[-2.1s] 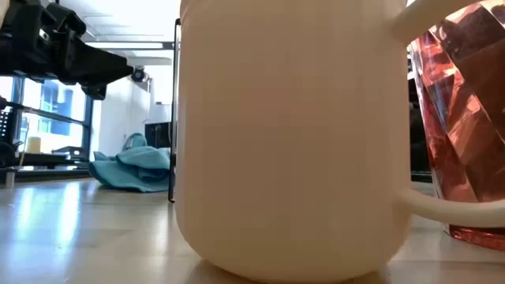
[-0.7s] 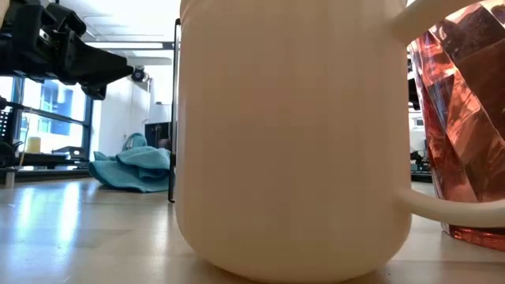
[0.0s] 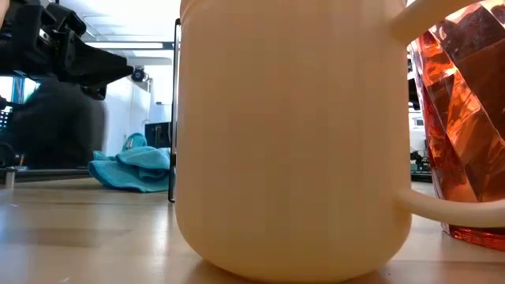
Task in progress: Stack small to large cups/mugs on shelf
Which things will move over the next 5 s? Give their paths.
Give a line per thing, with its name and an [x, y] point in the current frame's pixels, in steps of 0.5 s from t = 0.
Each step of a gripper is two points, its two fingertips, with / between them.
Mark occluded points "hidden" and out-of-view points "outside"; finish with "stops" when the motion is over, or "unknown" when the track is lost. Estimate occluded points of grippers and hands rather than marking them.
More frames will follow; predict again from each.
robot's left gripper: [135, 71]/[130, 65] [135, 71]/[130, 65] [131, 57]/[124, 44] [129, 34]/[121, 20] [129, 38]/[121, 23] [131, 40]/[125, 25] outside outside outside outside outside
robot's right gripper: [386, 98]/[378, 101] [386, 98]/[378, 101] [386, 98]/[378, 100] [384, 64]/[377, 74] [377, 59]/[373, 73] [377, 61]/[373, 75] [374, 75]/[371, 87] [370, 77]/[370, 88] [370, 77]/[370, 88] [370, 79]/[370, 89] [370, 83]/[370, 92]

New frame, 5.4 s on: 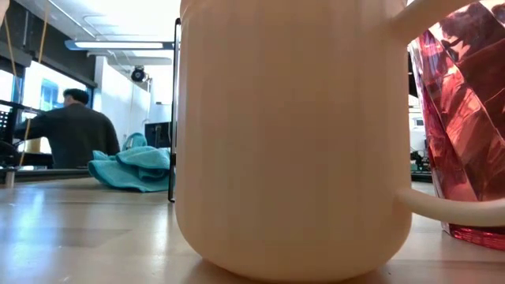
robot's left gripper: outside outside [248, 37]/[271, 4] [236, 81]/[261, 55] outside outside [188, 16]/outside [238, 50]/[272, 28] [220, 69]/[252, 51] [223, 102]/[257, 85] [229, 108]/[260, 94]
robot's right gripper: [372, 74]/[370, 84] [372, 67]/[370, 78] [373, 65]/[371, 75] [374, 63]/[371, 74] [374, 64]/[371, 74] [374, 68]/[371, 78] stops

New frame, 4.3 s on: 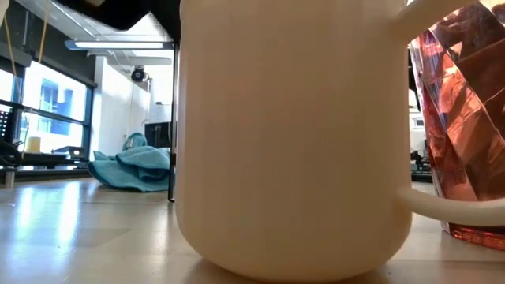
cream mug with handle: [306, 133] [312, 133] [312, 133] [328, 120] [343, 108] [358, 96] [346, 20] [327, 0] hidden hidden hidden
robot's left gripper: [221, 99]/[254, 82] [228, 105]/[260, 90] [229, 109]/[260, 94] [236, 121]/[267, 107] [247, 130]/[265, 123] [261, 122]/[262, 122] [267, 42]/[267, 42] outside outside outside [245, 36]/[245, 36]
robot's right gripper: [374, 69]/[371, 79] [375, 70]/[371, 80] [375, 70]/[371, 80] [376, 69]/[372, 80] [376, 69]/[372, 80] [376, 70]/[372, 80] [376, 71]/[372, 81] [376, 75]/[372, 85] [378, 80]/[374, 90] [379, 89]/[375, 98] [377, 91]/[374, 101]

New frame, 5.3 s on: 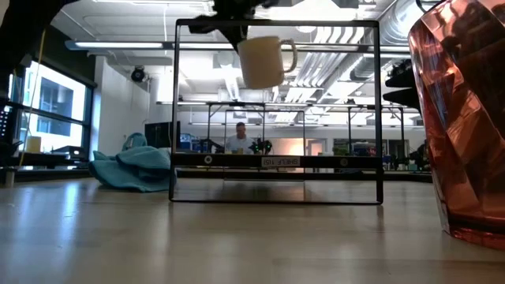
cream mug with handle: [264, 62] [274, 91] [273, 103] [268, 110] [267, 113] [269, 121] [270, 130] [271, 138] stops
robot's left gripper: [241, 55]/[241, 55] [249, 83]/[249, 83] [246, 94]/[246, 94] [244, 98]/[244, 98] [243, 100]/[243, 100] [247, 115]/[247, 115] [242, 118]/[242, 118] [247, 123]/[247, 123] [245, 123]/[245, 123] [244, 123]/[245, 123] [246, 123]/[252, 122]

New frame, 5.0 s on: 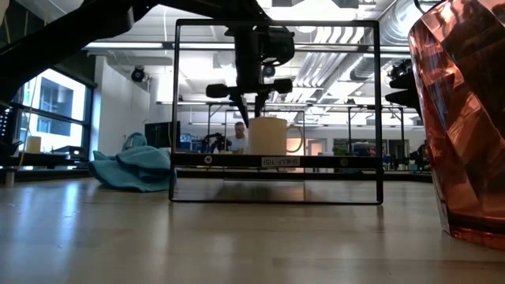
robot's left gripper: [246, 123]/[252, 122] [239, 123]/[252, 123] [236, 123]/[248, 123] [237, 119]/[250, 119] [241, 82]/[253, 79] [242, 20]/[249, 13] outside outside outside outside outside
robot's right gripper: [379, 94]/[376, 104] [379, 94]/[376, 104] [379, 94]/[376, 104] [379, 94]/[376, 104] [380, 94]/[376, 104] [388, 57]/[381, 72] [391, 23]/[382, 40] outside outside outside outside

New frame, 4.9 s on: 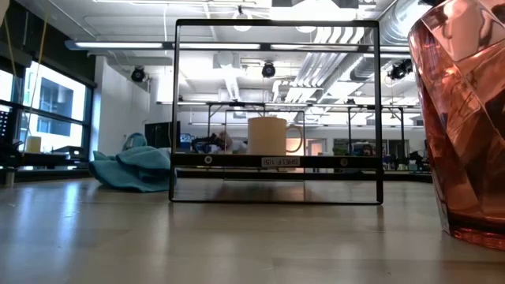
robot's right gripper: outside outside outside outside outside/[472, 10] outside/[492, 51] [485, 52]/[480, 78] [473, 54]/[470, 80] [495, 73]/[488, 99] [484, 83]/[480, 107] [482, 93]/[480, 104]

